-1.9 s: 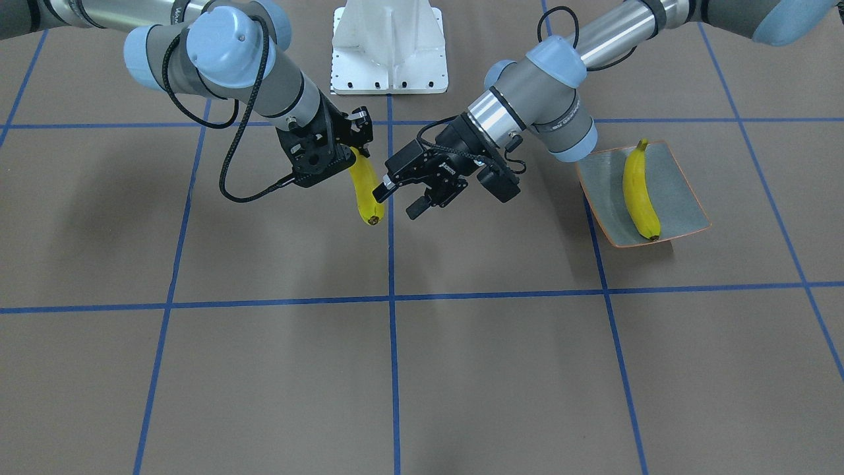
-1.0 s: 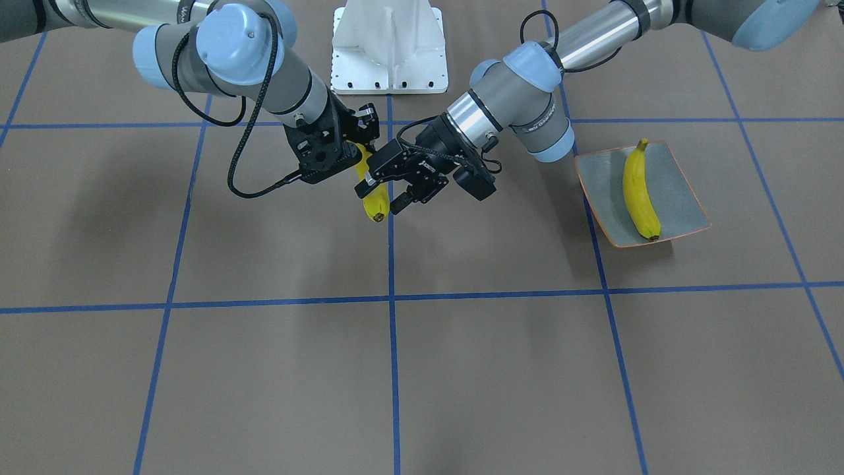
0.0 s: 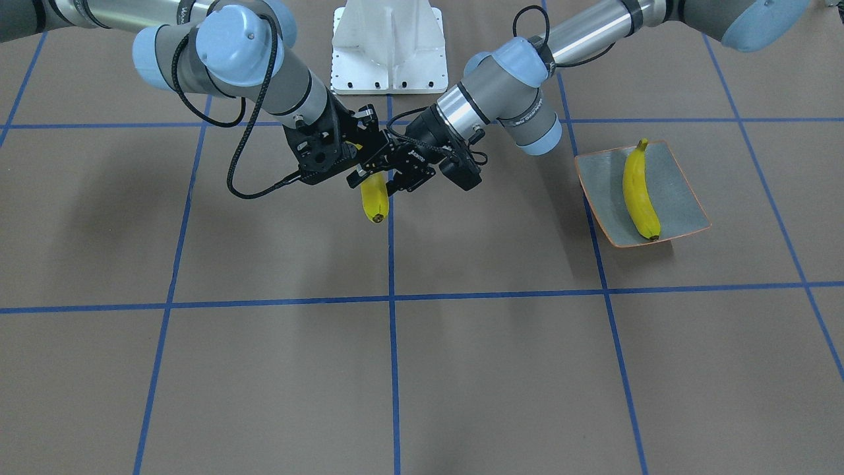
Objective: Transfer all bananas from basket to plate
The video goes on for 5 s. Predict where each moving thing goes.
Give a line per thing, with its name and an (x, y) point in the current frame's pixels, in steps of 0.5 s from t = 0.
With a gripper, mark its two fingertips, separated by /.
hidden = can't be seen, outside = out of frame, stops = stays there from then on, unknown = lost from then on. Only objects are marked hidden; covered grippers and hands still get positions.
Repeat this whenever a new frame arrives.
yellow banana: (372, 183) (372, 183) (373, 183) (376, 187) (382, 195) (393, 207) (418, 230) (488, 217) (559, 202) (615, 191) (620, 188)
robot's left gripper: (375, 198)/(348, 184) (368, 195)/(352, 186) (366, 191)/(353, 182) (368, 193)/(355, 185) (376, 202)/(362, 195) (389, 217)/(375, 210) (416, 241)/(402, 236) (510, 252)/(496, 249) (588, 215)/(576, 211) (618, 198)/(606, 193) (621, 194)/(610, 190)
robot's right gripper: (373, 153)/(354, 162) (373, 154)/(354, 163) (383, 149)/(345, 165) (389, 145)/(343, 163) (387, 134)/(340, 153) (361, 127)/(315, 147) (306, 143)/(258, 161) (253, 184)/(203, 198) (240, 197)/(189, 210) stops

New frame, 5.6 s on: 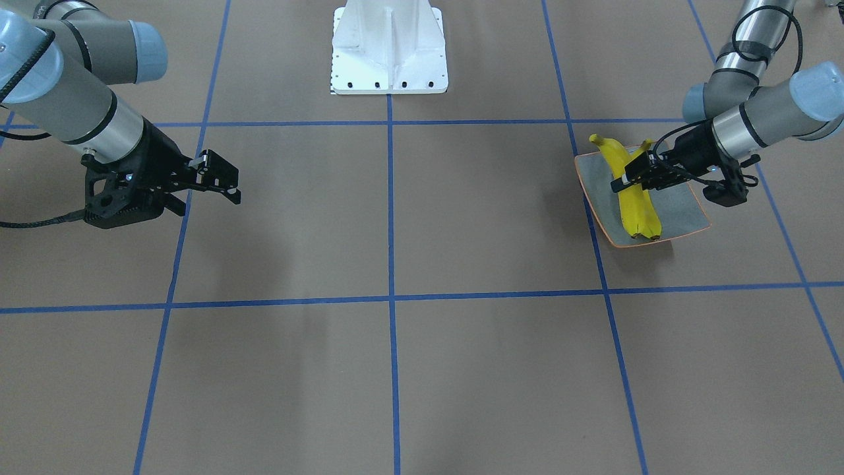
robot's left gripper: (622, 193)/(611, 189) (631, 194)/(610, 186) (639, 194)/(613, 184) (667, 232)/(639, 229) (726, 275)/(689, 276) (751, 282)/(708, 281) (749, 281)/(705, 280) (743, 283)/(699, 280) stops
robot's right gripper: (238, 201)/(188, 212) (240, 201)/(190, 212) (233, 204)/(182, 215) (174, 237)/(118, 242) (55, 261)/outside outside outside outside outside outside outside

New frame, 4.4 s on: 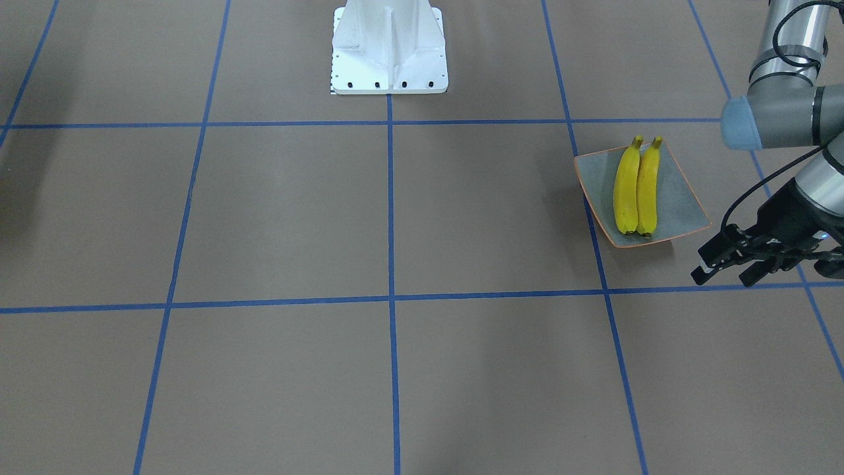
bright greenish-yellow banana: hidden hidden hidden hidden hidden hidden hidden hidden hidden (69, 223) (151, 195)
robot's left gripper: (741, 284)/(696, 281) (740, 284)/(695, 281) (739, 284)/(694, 281) (738, 285)/(693, 281) (738, 284)/(693, 281) (737, 284)/(692, 280) (736, 283)/(691, 279) (718, 281)/(674, 278) (662, 281)/(620, 279) (609, 269)/(571, 262) (529, 254)/(494, 242)
robot's right gripper: outside outside outside outside outside outside outside outside outside (126, 191)/(104, 198) (279, 142)/(258, 148)

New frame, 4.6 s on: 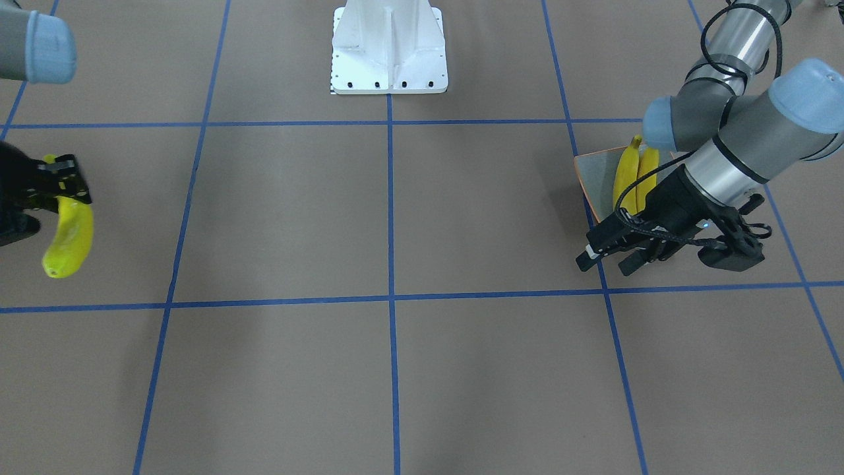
bright greenish-yellow banana: (69, 223) (187, 183) (305, 142) (334, 133) (344, 131) (350, 129) (351, 127) (353, 126) (355, 129) (356, 134) (358, 140)
robot's left gripper: (587, 263)/(551, 255) (503, 247)/(469, 233) (441, 220)/(408, 197) (404, 189)/(373, 157) (383, 175)/(354, 142) (372, 167)/(344, 134) (362, 166)/(336, 136) (356, 165)/(334, 141) (349, 158)/(336, 143) (350, 158)/(338, 144) (355, 168)/(344, 156)
robot's right gripper: (183, 176)/(162, 183) (300, 130)/(280, 136) (341, 114)/(320, 121) (358, 112)/(338, 120) (359, 109)/(339, 117) (360, 108)/(340, 116) (361, 106)/(342, 115) (363, 103)/(343, 112) (362, 105)/(342, 114) (375, 100)/(326, 117) (374, 96)/(323, 113)

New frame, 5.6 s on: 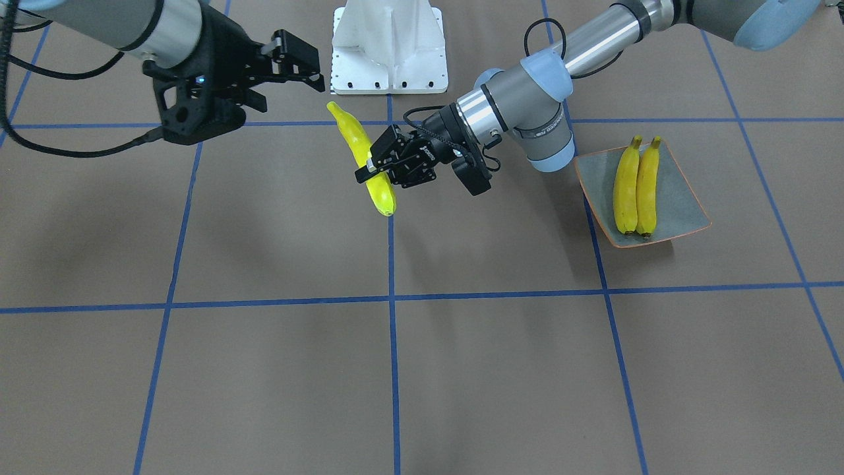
bright greenish-yellow banana: (367, 160) (444, 168) (521, 175) (598, 183) (607, 177) (616, 170) (618, 166) (614, 166) (612, 170) (613, 177) (613, 182)
robot's left gripper: (367, 188)/(355, 178) (427, 230)/(415, 223) (526, 235)/(515, 228) (593, 210)/(583, 200) (614, 200)/(604, 189) (619, 194)/(609, 185) (613, 190)/(603, 181) (608, 189)/(598, 181) (607, 190)/(597, 183) (612, 193)/(596, 181) (620, 196)/(597, 178)
robot's right gripper: (324, 87)/(271, 107) (236, 147)/(181, 159) (181, 197)/(122, 205) (165, 209)/(105, 215) (158, 210)/(98, 215) (158, 210)/(98, 216) (159, 210)/(99, 216) (163, 211)/(104, 216) (166, 211)/(108, 216) stops

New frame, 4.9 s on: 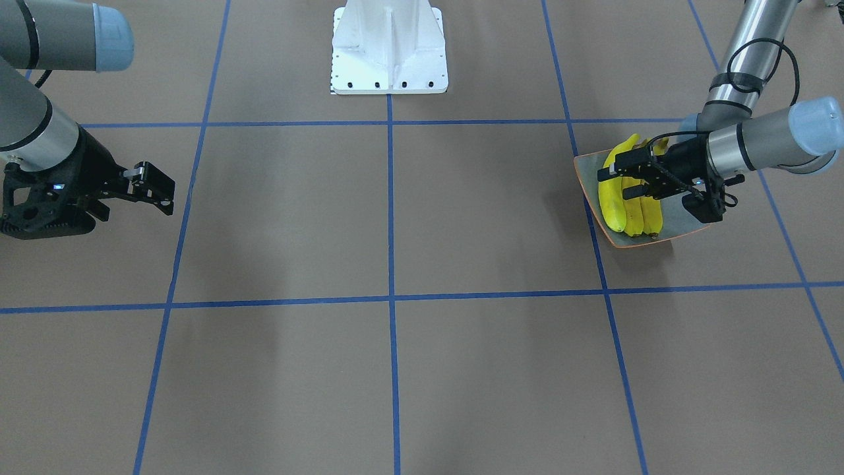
robot's left gripper: (620, 196)/(597, 178) (622, 210)/(598, 193) (634, 238)/(610, 226) (699, 286)/(677, 277) (774, 305)/(731, 298) (778, 293)/(729, 288) (773, 290)/(725, 285) (763, 289)/(715, 283) (755, 289)/(707, 282) (747, 290)/(698, 282) (739, 290)/(690, 282)
robot's right gripper: (171, 210)/(112, 216) (171, 209)/(112, 215) (163, 213)/(103, 218) (107, 234)/(41, 234) outside outside outside outside outside outside outside

